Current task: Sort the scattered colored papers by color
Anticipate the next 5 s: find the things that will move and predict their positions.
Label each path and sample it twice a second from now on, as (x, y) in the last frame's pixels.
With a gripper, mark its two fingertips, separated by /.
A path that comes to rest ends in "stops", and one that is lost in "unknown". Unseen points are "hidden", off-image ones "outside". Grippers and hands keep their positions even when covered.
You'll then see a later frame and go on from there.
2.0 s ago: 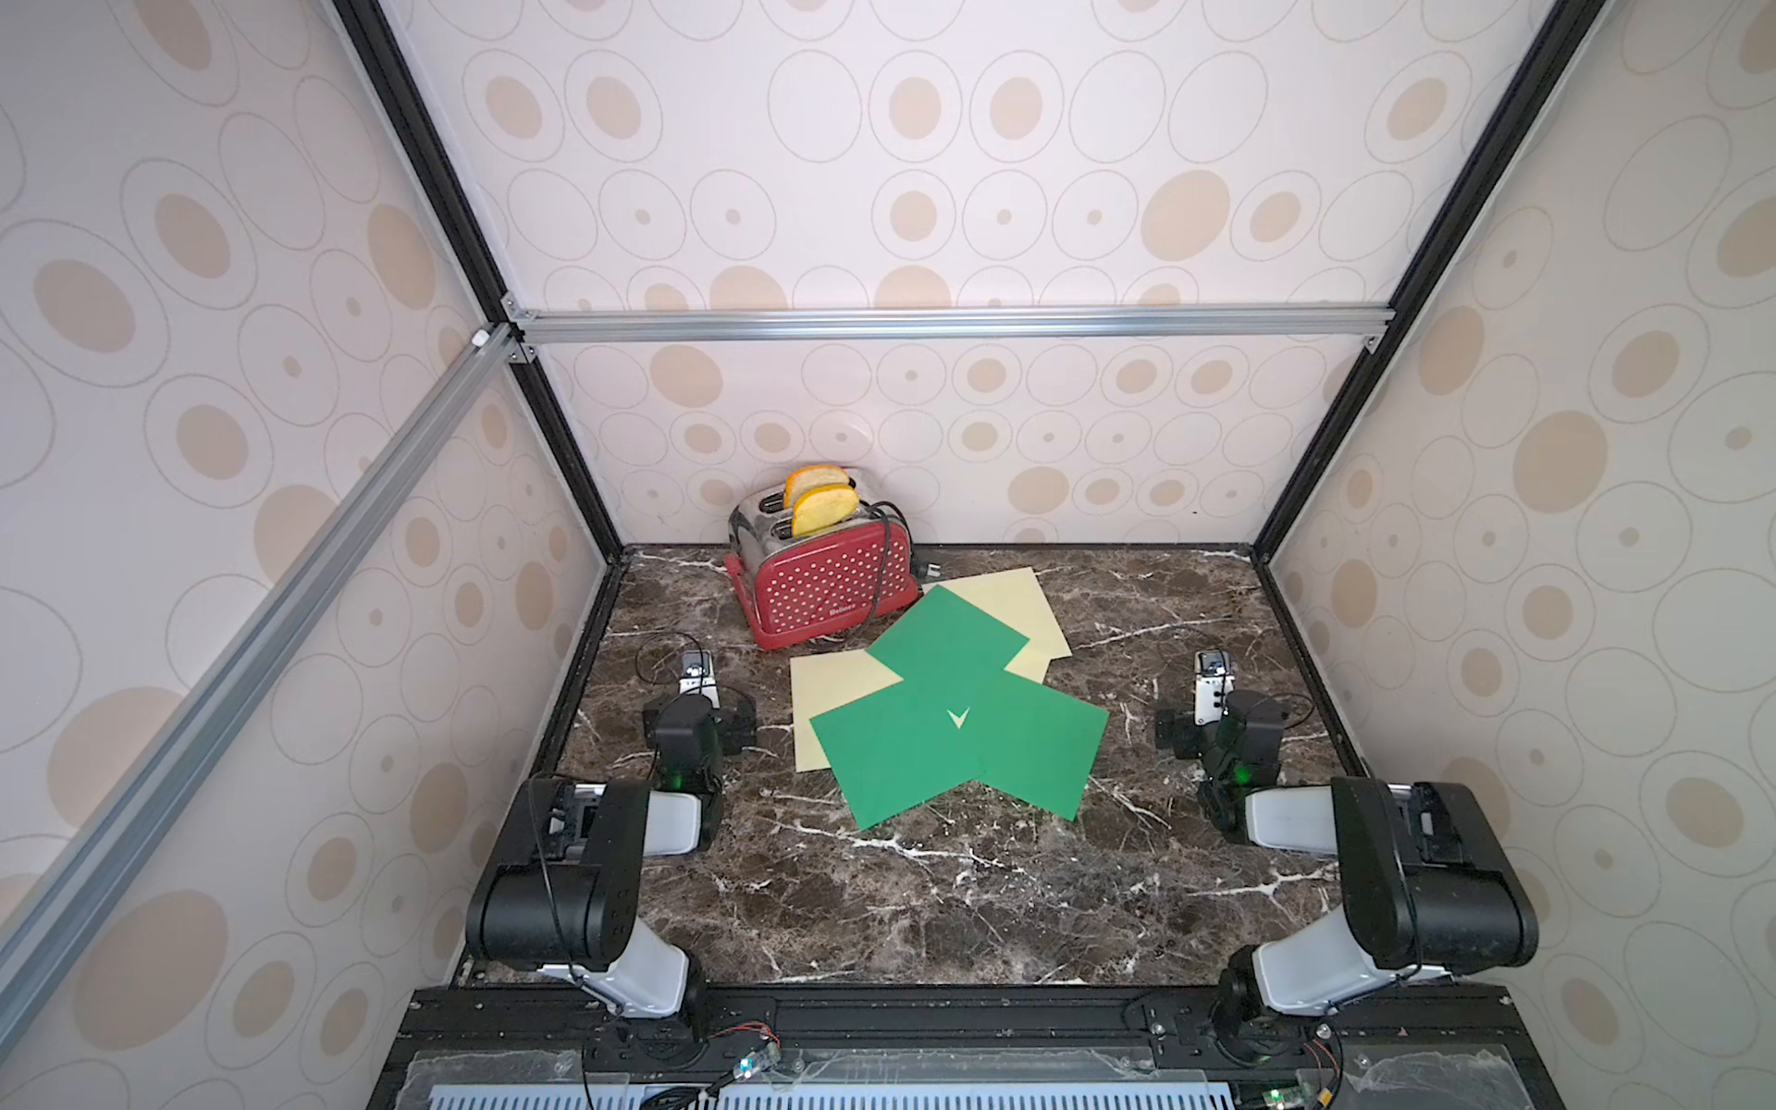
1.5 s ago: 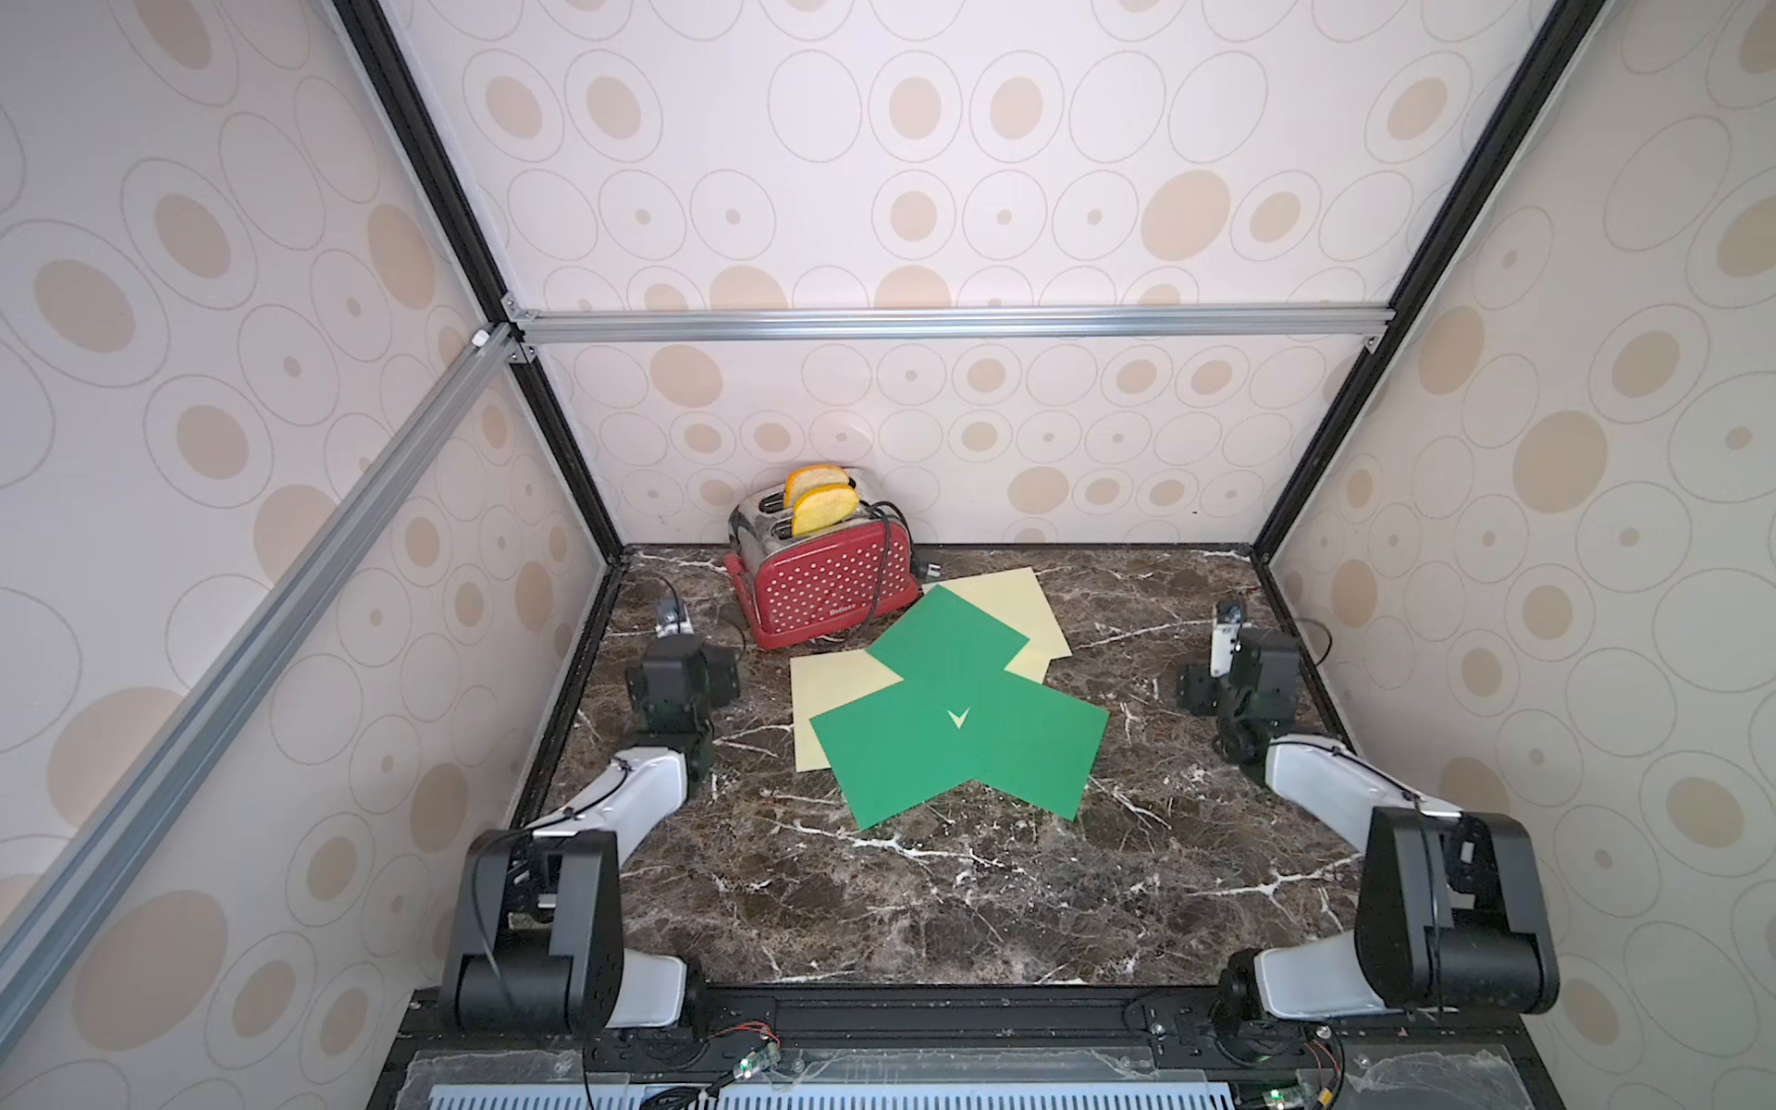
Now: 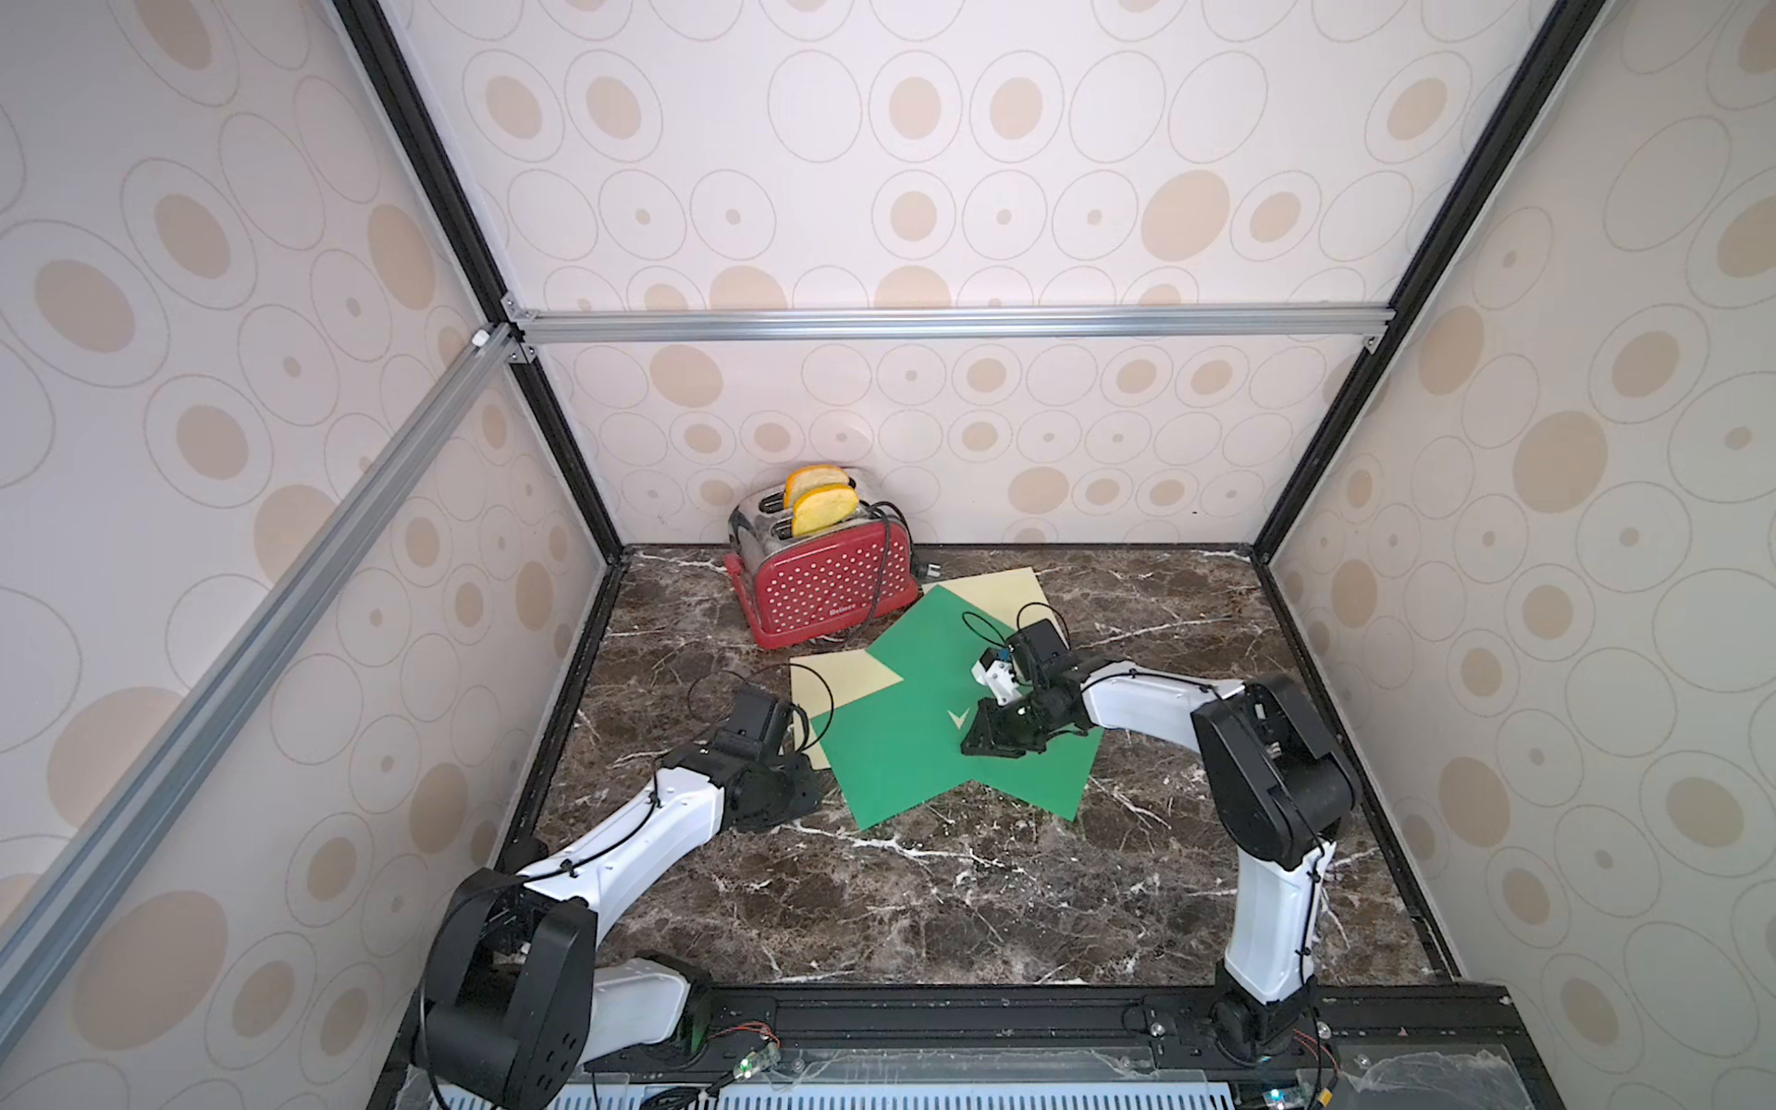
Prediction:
robot's left gripper: (791, 807)/(821, 795) (815, 796)/(846, 785) (853, 770)/(880, 756) (880, 772)/(902, 752) (902, 785)/(925, 765) (837, 824)/(872, 810) (855, 805)/(888, 791) (885, 800)/(913, 781) (873, 800)/(903, 780) (849, 787)/(880, 768) (865, 755)/(894, 738)

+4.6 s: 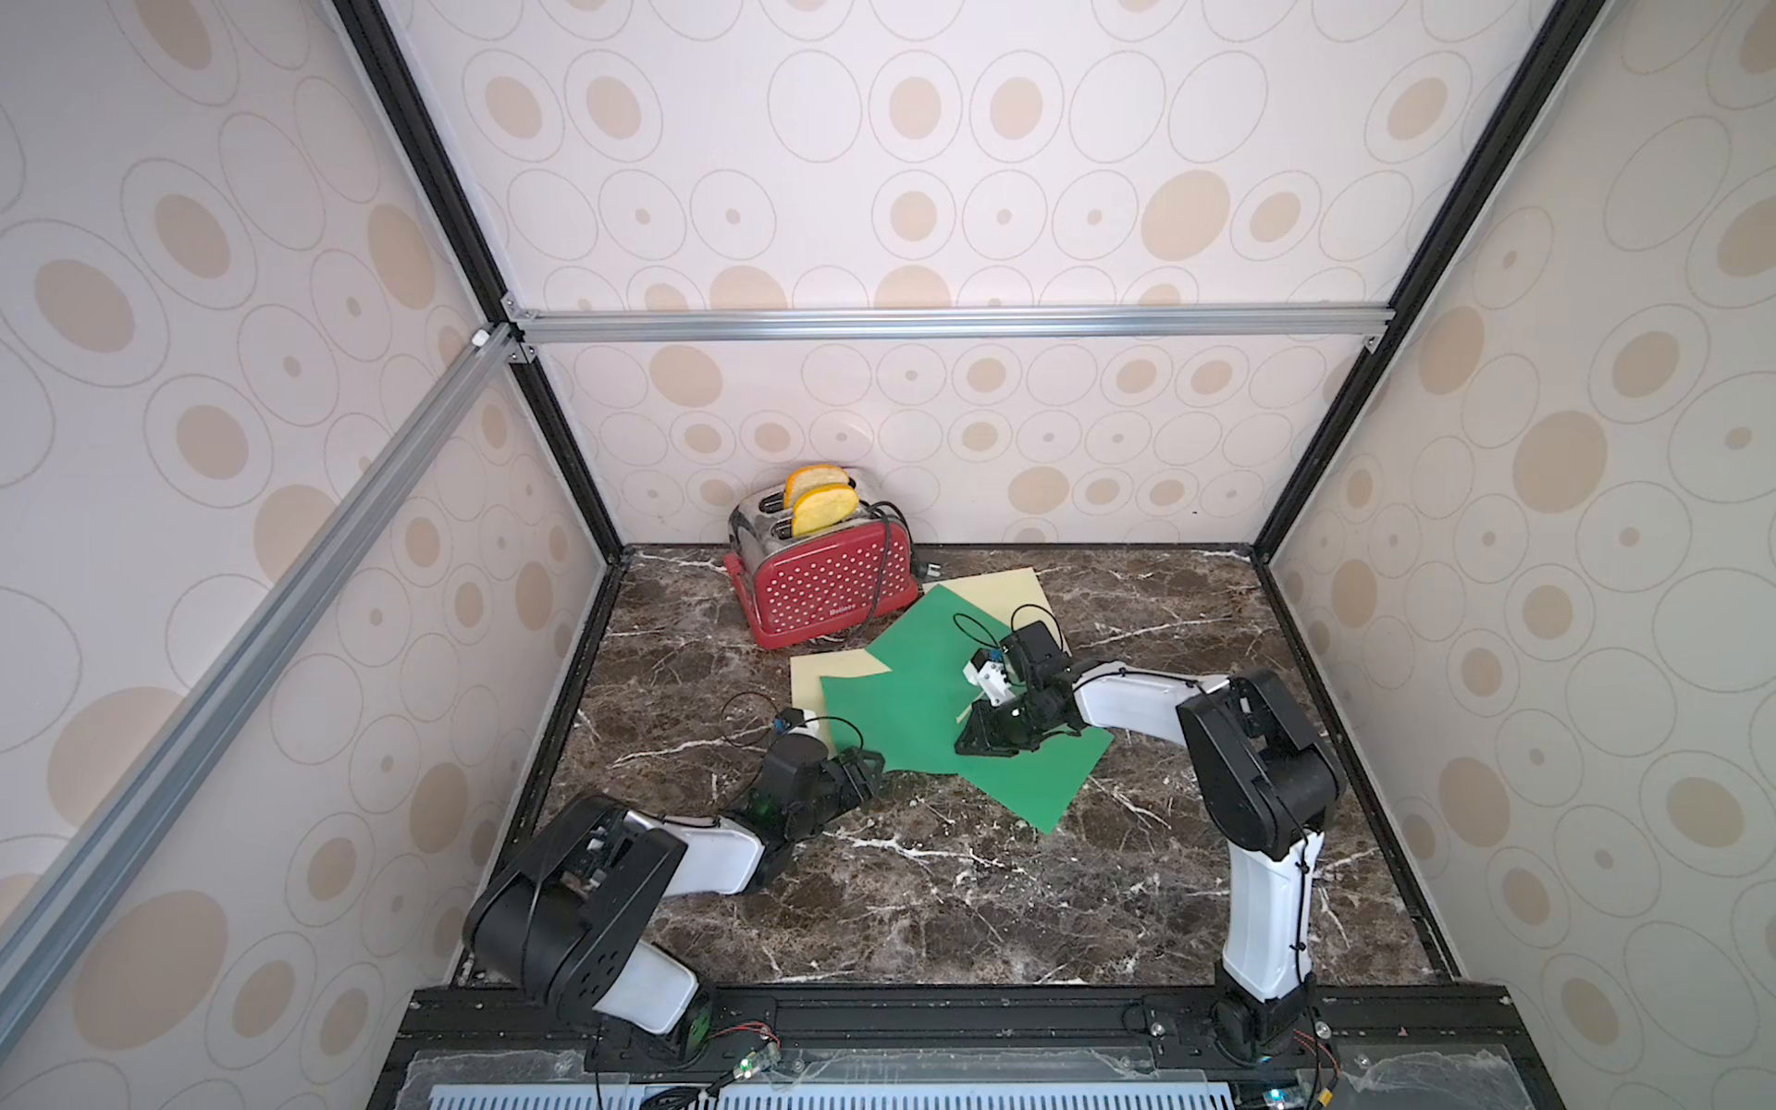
green paper sheet: (891, 721) (895, 715) (900, 708) (905, 708) (896, 719) (896, 719) (897, 716) (898, 710) (891, 768) (885, 841) (874, 870)
green paper sheet: (1032, 755) (1032, 757) (1032, 759) (1032, 760) (1032, 760) (1032, 760) (1034, 764) (1037, 769) (1024, 739) (1010, 702) (1010, 702)
robot's left gripper: (846, 783)/(878, 764) (864, 755)/(893, 738) (874, 760)/(897, 739) (896, 771)/(920, 745) (892, 766)/(922, 743) (863, 769)/(891, 752) (872, 752)/(875, 750) (871, 741)/(872, 741) (855, 761)/(855, 760) (826, 832)/(826, 832) (819, 846)/(820, 846)
robot's right gripper: (958, 751)/(964, 752) (958, 752)/(964, 752) (957, 753)/(964, 753) (955, 753)/(961, 753) (953, 755)/(959, 755) (953, 755)/(959, 755) (953, 754)/(959, 754) (982, 753)/(1007, 747) (1023, 802)/(1051, 795) (1020, 729)/(1046, 726) (986, 753)/(1007, 756)

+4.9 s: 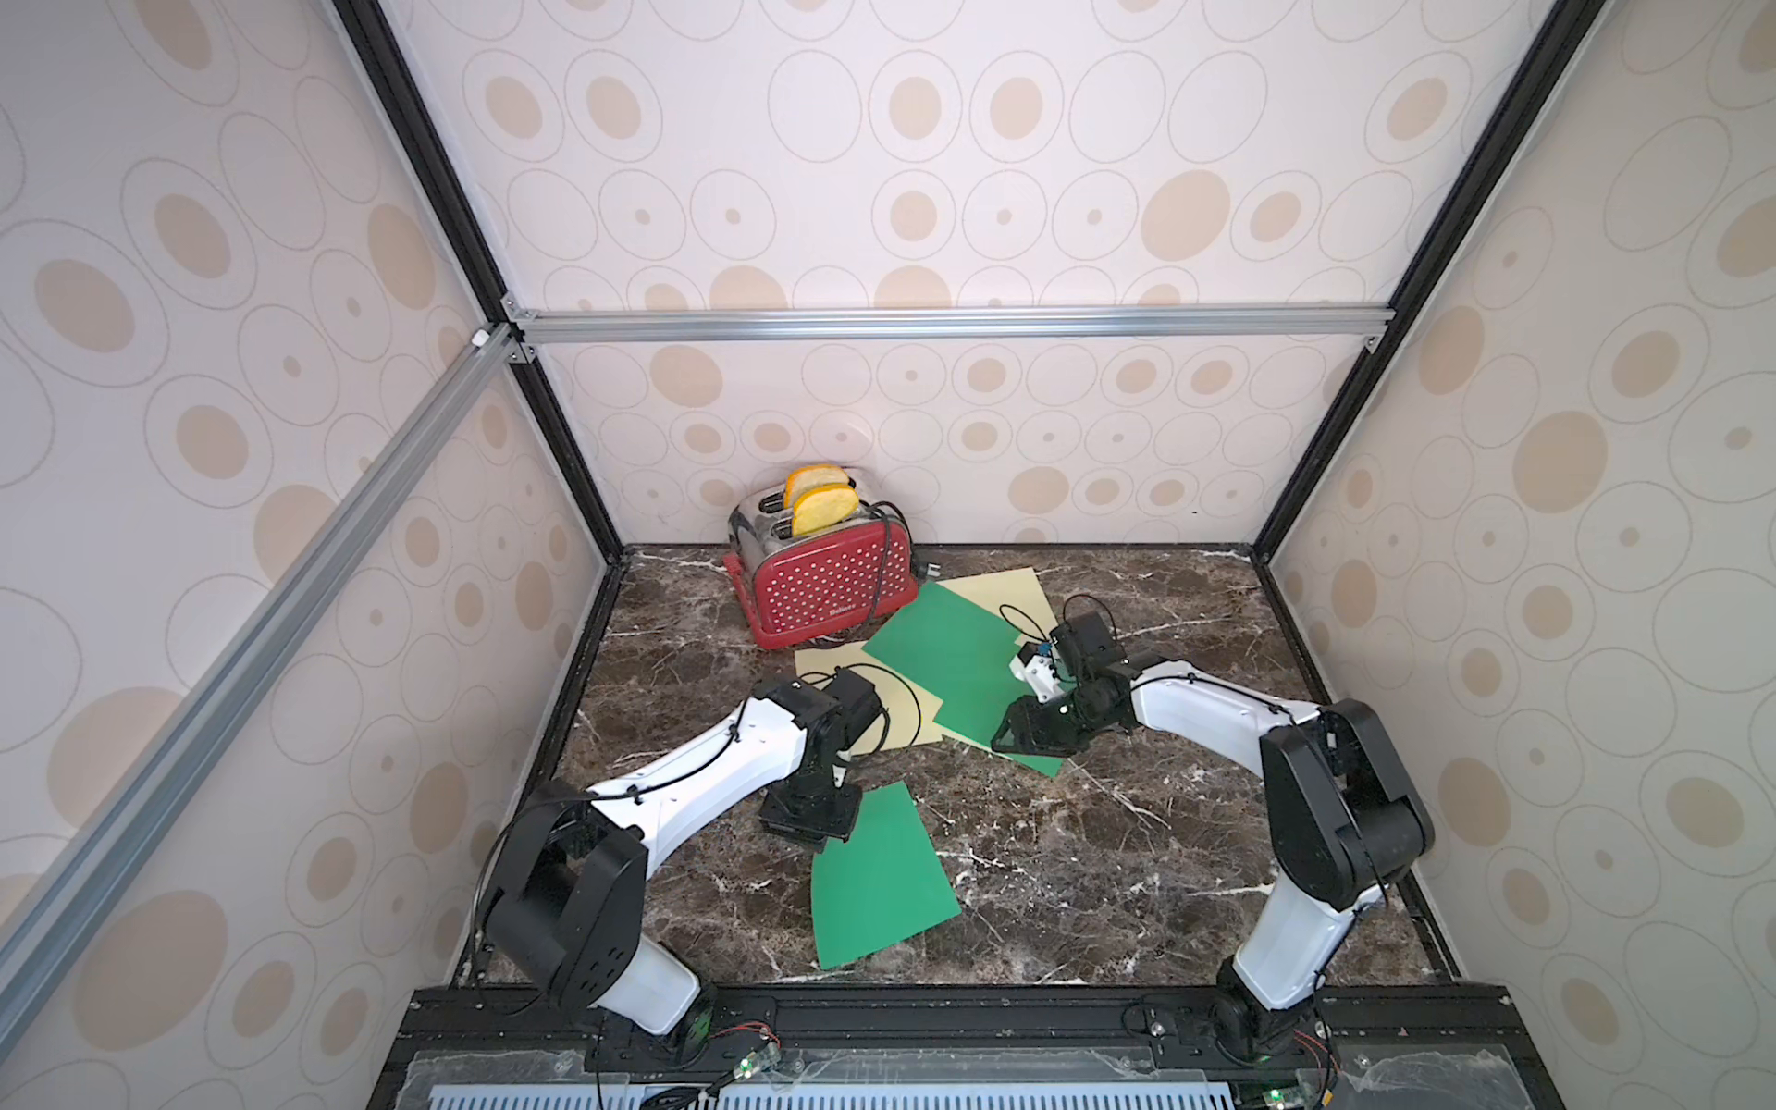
robot's left gripper: (819, 848)/(820, 848) (809, 833)/(810, 834) (813, 817)/(814, 817) (814, 817)/(815, 818) (792, 815)/(814, 826) (773, 747)/(801, 761) (824, 702)/(857, 706) (907, 706)/(935, 705) (921, 698)/(949, 697) (921, 710)/(949, 710) (938, 706)/(966, 705)
robot's right gripper: (994, 745)/(1017, 748) (960, 777)/(969, 780) (918, 797)/(926, 799) (914, 809)/(922, 810) (912, 808)/(920, 809) (914, 811)/(922, 812) (943, 716)/(953, 717) (1082, 686)/(1093, 689) stops

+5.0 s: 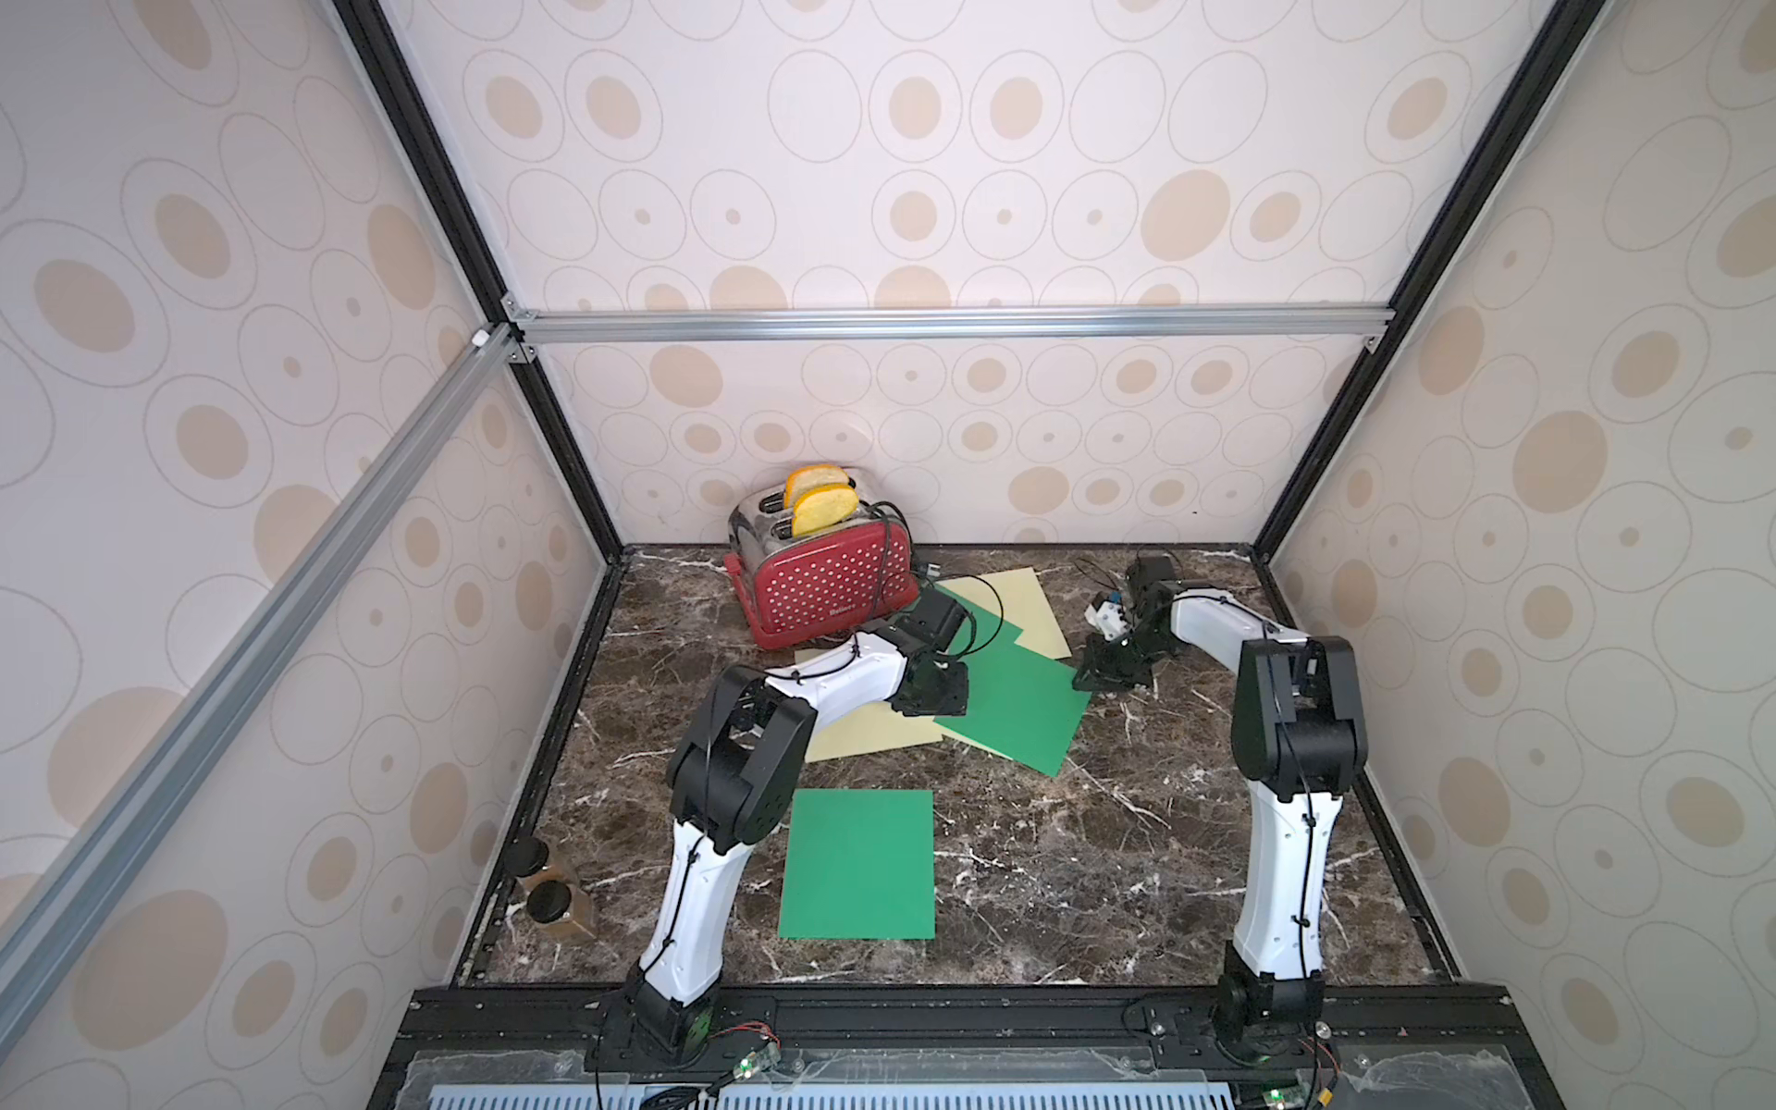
pale yellow paper sheet: (863, 697) (869, 697) (899, 713) stops
robot's left gripper: (938, 706)/(966, 705) (939, 715)/(968, 715) (978, 718)/(1005, 715) (983, 690)/(1007, 683) (982, 670)/(1006, 666) (973, 688)/(999, 676) (977, 676)/(997, 649) (975, 689)/(992, 658) (991, 722)/(1011, 690) (991, 678)/(1013, 649) (979, 659)/(1006, 638)

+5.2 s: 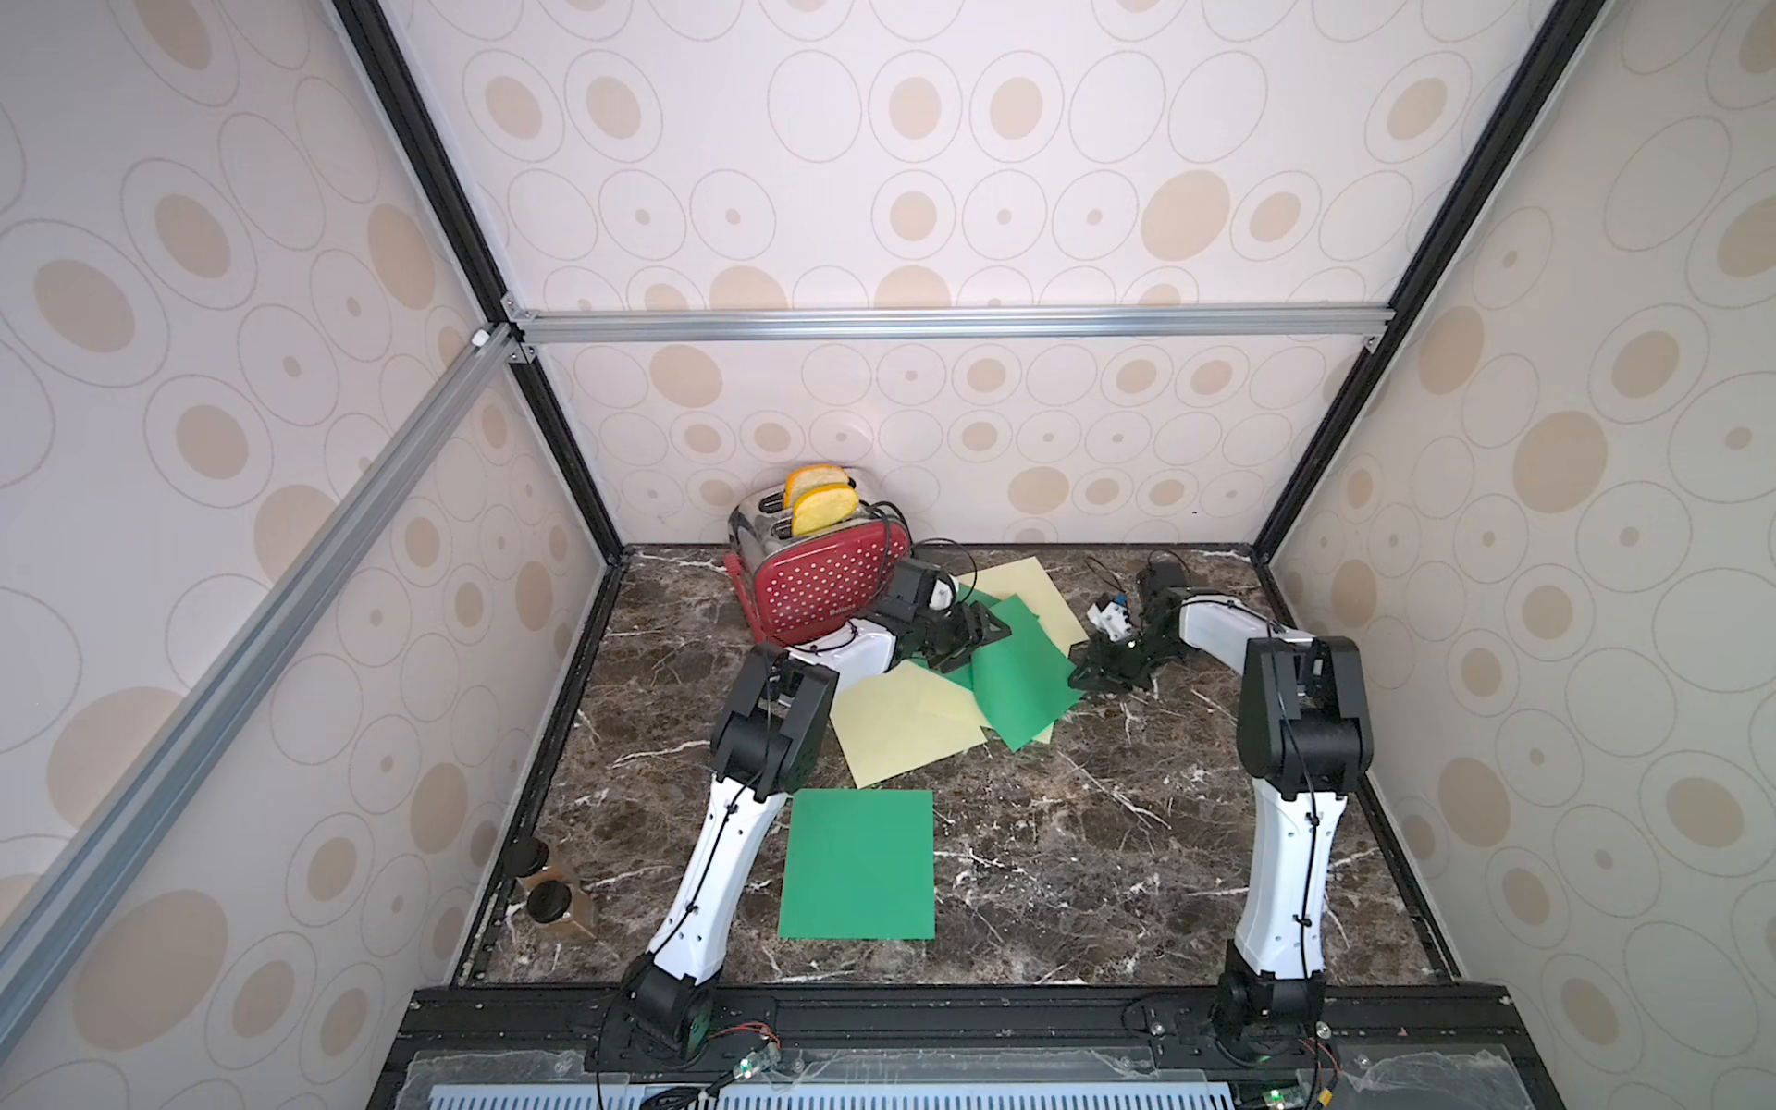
green paper sheet: (1021, 669) (1019, 665) (1034, 650) (1022, 660) (1030, 652) (1018, 662) (1014, 658) (998, 685) (949, 798) (900, 860) (874, 860)
robot's left gripper: (979, 650)/(1006, 630) (979, 639)/(1006, 624) (1005, 598)/(1021, 581) (1001, 666)/(1027, 648) (1005, 641)/(1020, 609) (1013, 678)/(1025, 659) (1003, 673)/(1004, 673) (993, 676)/(994, 676) (924, 802)/(925, 802) (868, 869)/(869, 869) (851, 860)/(852, 860)
robot's right gripper: (1069, 684)/(1078, 687) (1069, 684)/(1078, 687) (1069, 684)/(1078, 687) (1068, 684)/(1078, 687) (1068, 684)/(1078, 687) (1068, 684)/(1078, 687) (1067, 681)/(1079, 685) (1087, 632)/(1129, 642) (1053, 711)/(1090, 726) (987, 749)/(1022, 758) (957, 771)/(992, 776)

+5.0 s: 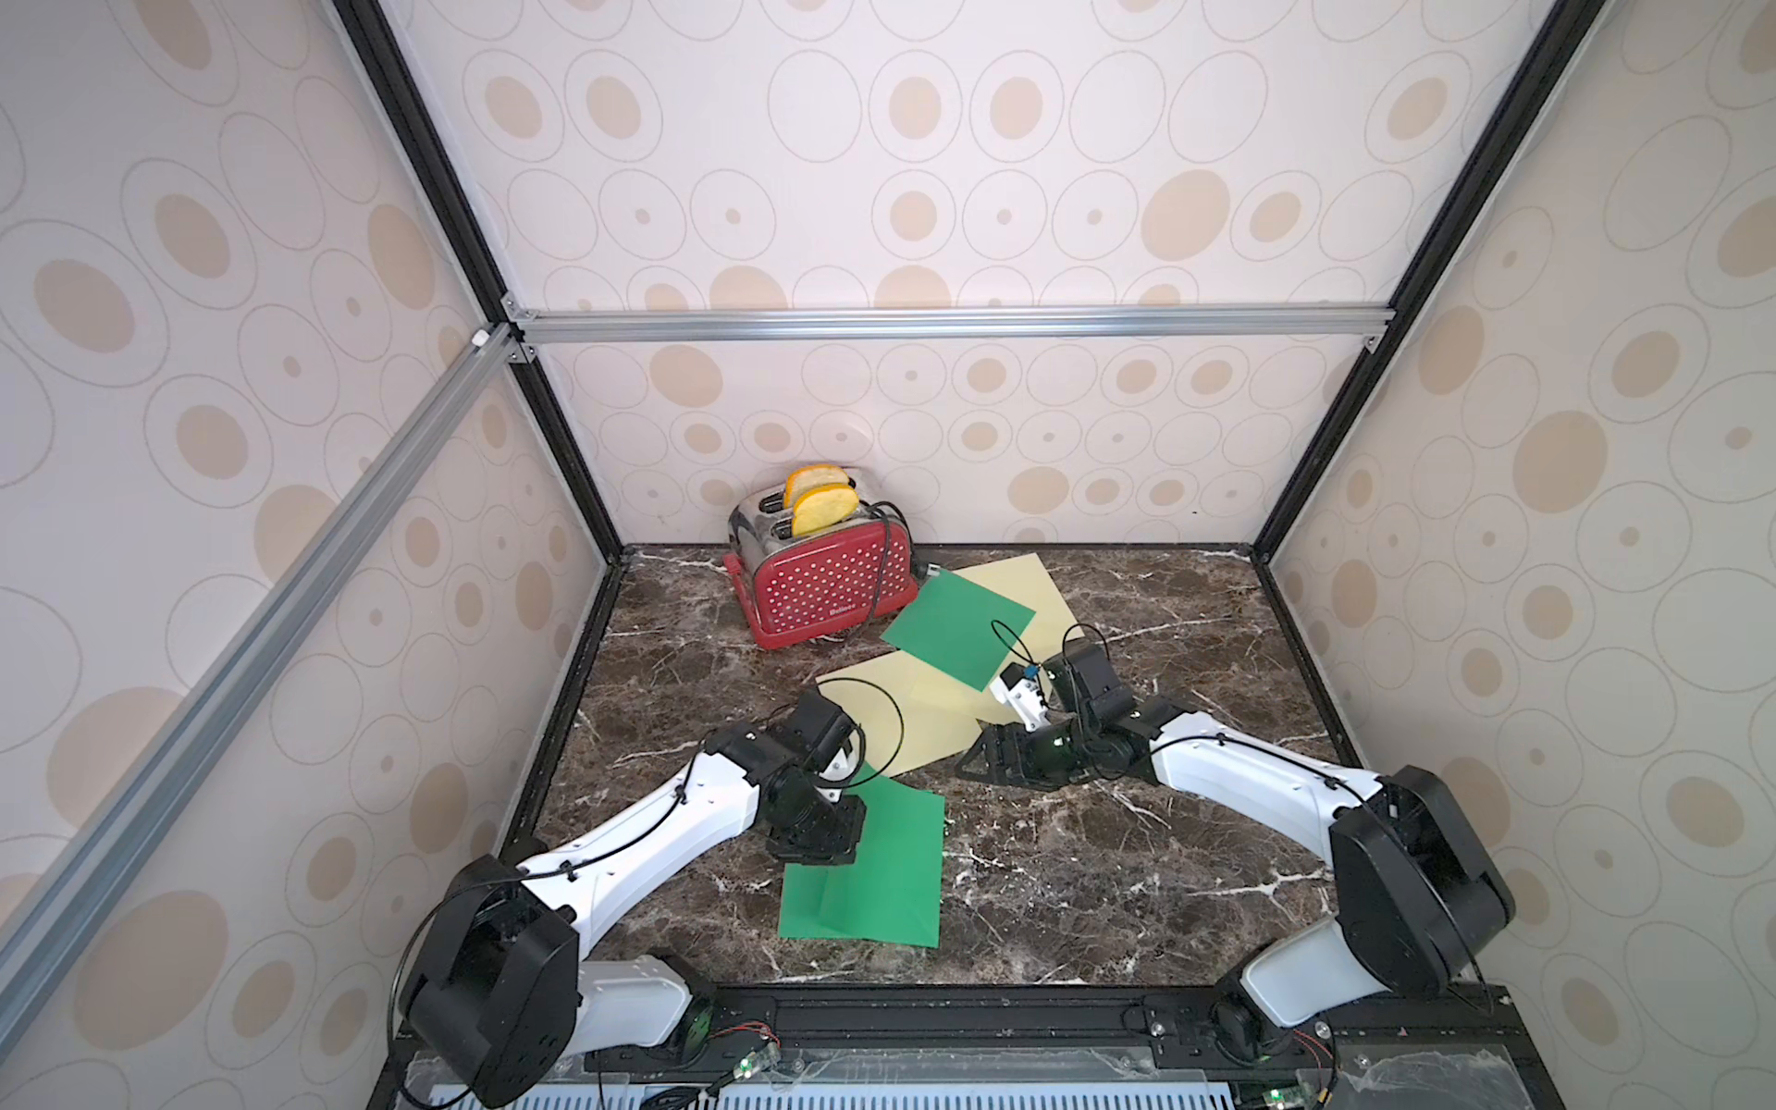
robot's right gripper: (957, 771)/(992, 776) (942, 773)/(976, 778) (924, 777)/(941, 780) (920, 784)/(936, 786) (918, 789)/(935, 791) (916, 787)/(932, 789) (913, 786)/(929, 788) (913, 789)/(929, 791) (908, 792)/(924, 795) (905, 816)/(920, 818) (907, 820)/(922, 821)

